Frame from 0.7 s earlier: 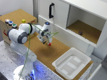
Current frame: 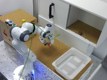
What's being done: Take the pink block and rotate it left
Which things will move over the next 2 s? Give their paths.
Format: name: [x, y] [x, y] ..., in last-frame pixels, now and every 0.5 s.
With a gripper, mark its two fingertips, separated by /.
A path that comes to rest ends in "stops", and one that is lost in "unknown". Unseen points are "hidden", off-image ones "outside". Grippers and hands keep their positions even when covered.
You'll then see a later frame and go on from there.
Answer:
pink-red block: [49, 44] [49, 44] [49, 44] [48, 44] [47, 43]
gripper: [51, 43]/[48, 40] [51, 44]/[49, 41] [51, 43]/[50, 41] [49, 41]/[47, 41] [49, 41]/[47, 42]

